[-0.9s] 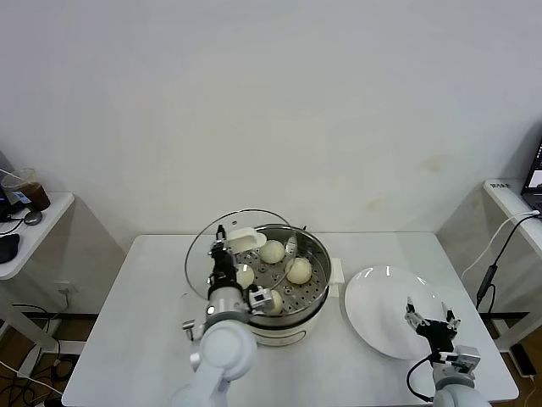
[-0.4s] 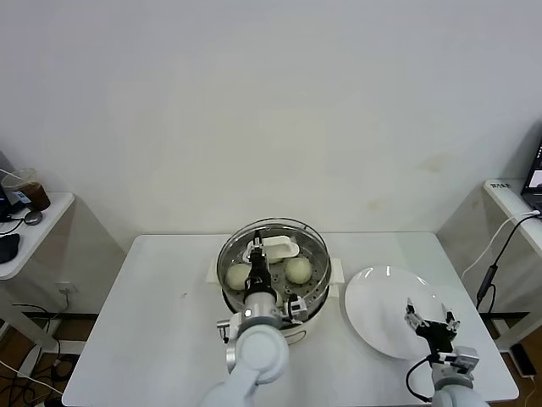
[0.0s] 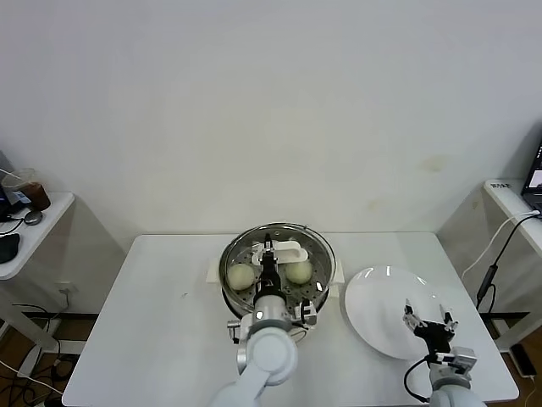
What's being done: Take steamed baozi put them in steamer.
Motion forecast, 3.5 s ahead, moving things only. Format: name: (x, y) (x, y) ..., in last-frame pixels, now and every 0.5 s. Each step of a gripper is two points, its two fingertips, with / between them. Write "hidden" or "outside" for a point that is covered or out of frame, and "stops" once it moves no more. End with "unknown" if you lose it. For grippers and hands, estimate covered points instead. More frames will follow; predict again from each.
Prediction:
robot's left gripper: (268, 235)/(268, 238) (266, 237)/(267, 240) (266, 239)/(266, 242) (269, 242)/(271, 257) (252, 237)/(261, 264) (200, 229)/(228, 254) (164, 280)/(203, 294) (157, 324)/(196, 331)
robot's right gripper: (445, 304)/(412, 298) (444, 306)/(411, 299) (443, 306)/(410, 299) (442, 307)/(410, 300) (437, 309)/(405, 302) (414, 304)/(382, 303) (401, 312)/(368, 312) (404, 321)/(370, 322)

